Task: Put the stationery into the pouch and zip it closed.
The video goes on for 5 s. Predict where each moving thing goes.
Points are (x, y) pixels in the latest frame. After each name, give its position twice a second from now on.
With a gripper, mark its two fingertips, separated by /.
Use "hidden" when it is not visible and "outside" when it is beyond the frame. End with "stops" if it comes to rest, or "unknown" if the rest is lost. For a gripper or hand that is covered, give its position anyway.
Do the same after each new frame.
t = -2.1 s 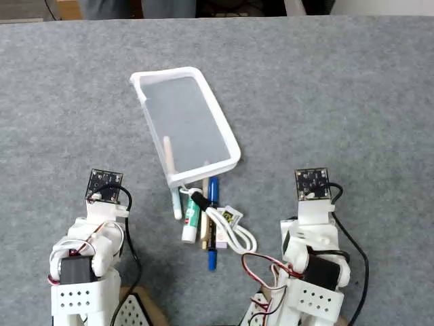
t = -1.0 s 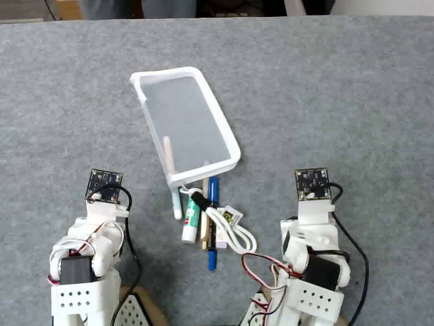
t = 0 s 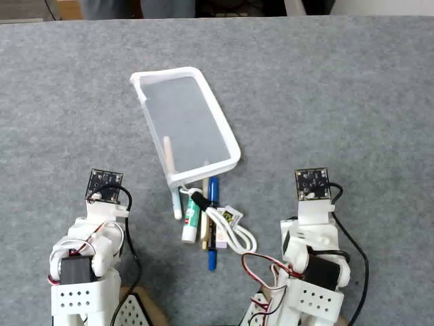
left gripper: (102, 216)/(109, 217) (102, 216)/(109, 217) (94, 211)/(103, 212) (86, 207)/(97, 208) (78, 202)/(90, 203) (70, 198)/(81, 198) (61, 194)/(72, 193) stops
right gripper: (302, 219)/(309, 218) (302, 219)/(309, 218) (301, 213)/(309, 212) (300, 208)/(309, 205) (298, 203)/(309, 199) (253, 206)/(267, 196) (207, 208)/(225, 193) (196, 209)/(215, 194) (196, 211)/(213, 196) (197, 209)/(210, 198) (201, 204)/(206, 200)

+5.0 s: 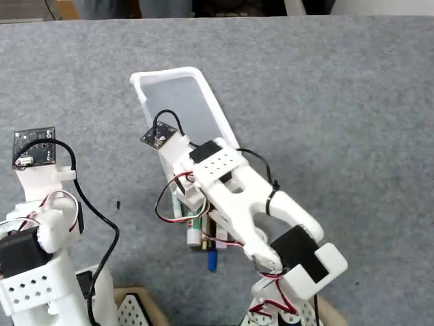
translucent zipper pouch: (184, 126) (184, 122) (179, 133) (173, 146) (173, 147) (175, 146) (169, 150) (170, 149) (172, 145) (163, 145) (164, 147)
left gripper: (60, 193)/(70, 192) (57, 194)/(78, 192) (67, 192)/(94, 186) (72, 188)/(105, 183) (84, 178)/(123, 176) (100, 171)/(137, 171) (97, 176)/(135, 174) (99, 177)/(135, 176) (106, 168)/(141, 171) (108, 167)/(114, 166) (108, 167)/(113, 166)
right gripper: (201, 204)/(206, 200) (198, 173)/(204, 169) (184, 160)/(189, 155) (165, 169)/(170, 164) (162, 171)/(167, 166) (162, 171)/(167, 166) (162, 171)/(167, 166) (165, 169)/(170, 164) (165, 169)/(170, 164) (163, 170)/(168, 165) (176, 164)/(180, 158)

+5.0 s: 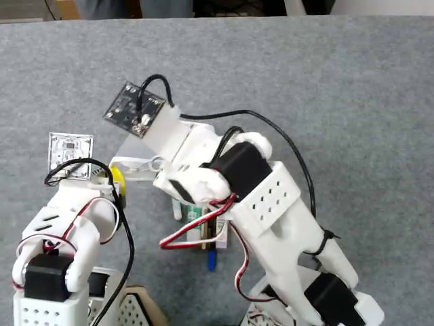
translucent zipper pouch: (164, 147) (163, 145) (163, 144) (163, 144) (163, 144) (162, 148) (160, 149) (159, 149) (150, 148) (144, 146) (146, 151)
left gripper: (108, 167)/(113, 166) (108, 167)/(113, 166) (107, 167)/(113, 166) (107, 167)/(113, 166) (107, 167)/(113, 166) (106, 166)/(112, 165) (104, 158)/(110, 158) (102, 153)/(108, 152) (101, 155)/(108, 155) (101, 158)/(107, 158) (103, 161)/(109, 160)
right gripper: (176, 164)/(180, 158) (193, 158)/(198, 152) (216, 145)/(222, 141) (227, 147)/(233, 142) (236, 147)/(242, 142) (220, 178)/(225, 172) (203, 205)/(206, 198) (194, 204)/(197, 197) (182, 190)/(185, 183) (179, 184)/(182, 177) (184, 181)/(187, 175)

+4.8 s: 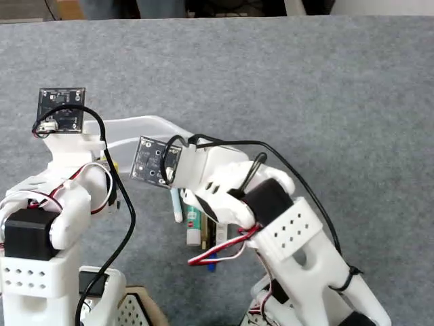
translucent zipper pouch: (144, 146) (149, 158) (132, 185) (125, 189) (117, 193) (111, 197) (111, 197) (111, 197) (111, 197) (111, 197) (112, 185)
left gripper: (101, 159)/(107, 158) (106, 164)/(113, 164) (107, 170)/(113, 170) (84, 181)/(95, 179) (61, 192)/(77, 189) (33, 204)/(54, 200) (1, 239)/(18, 231) (0, 244)/(15, 236) (0, 244)/(15, 236) (0, 244)/(15, 236) (11, 233)/(29, 226)
right gripper: (182, 185)/(184, 179) (186, 175)/(190, 168) (185, 204)/(193, 177) (181, 217)/(191, 191) (177, 230)/(188, 204) (168, 244)/(180, 220) (167, 266)/(175, 243) (170, 272)/(176, 251) (171, 267)/(176, 255) (174, 255)/(177, 248) (182, 221)/(187, 215)

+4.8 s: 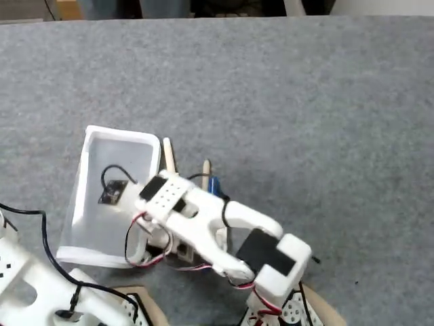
translucent zipper pouch: (111, 197) (114, 166) (117, 136) (147, 136) (176, 136) (185, 133) (182, 133) (174, 144) (167, 156) stops
left gripper: (0, 244)/(15, 236) (28, 215)/(51, 210) (56, 186)/(87, 183) (61, 186)/(103, 182) (66, 185)/(118, 180) (52, 173)/(113, 161) (30, 143)/(90, 128) (29, 123)/(90, 110) (40, 106)/(101, 97) (76, 86)/(134, 86) (95, 83)/(142, 89)
right gripper: (176, 242)/(180, 236) (192, 189)/(197, 183) (209, 137)/(215, 131) (218, 114)/(225, 109) (228, 92)/(235, 86) (232, 85)/(239, 79) (220, 114)/(227, 107) (205, 158)/(210, 150) (193, 195)/(197, 187) stops

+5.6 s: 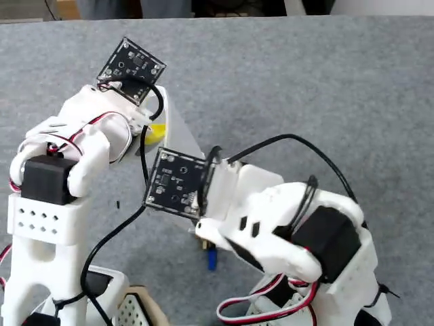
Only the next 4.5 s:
translucent zipper pouch: (171, 158) (164, 169) (157, 181) (155, 187) (156, 187) (156, 183) (154, 189) (146, 174) (140, 157) (142, 155)
cream and light blue pen: (172, 181) (172, 181) (172, 181) (172, 181) (172, 181) (172, 181) (172, 181) (165, 180) (159, 179) (159, 179)
blue marker: (212, 223) (218, 223) (225, 223) (228, 222) (230, 222) hidden hidden hidden hidden hidden
beige pen: (205, 204) (210, 204) (214, 204) hidden hidden hidden hidden hidden hidden hidden
left gripper: (138, 111)/(167, 128) (123, 131)/(143, 142) (108, 151)/(119, 156) (105, 156)/(112, 159) (109, 151)/(115, 155) (111, 152)/(117, 156) (104, 161)/(110, 165) (96, 156)/(102, 159) (89, 149)/(97, 150) (88, 147)/(96, 149)
right gripper: (189, 202)/(192, 194) (189, 199)/(193, 191) (190, 196)/(194, 187) (193, 195)/(196, 187) (196, 195)/(200, 187) (200, 197)/(203, 189) (201, 197)/(205, 189) (201, 193)/(205, 185) (201, 186)/(206, 179) (205, 178)/(210, 171)

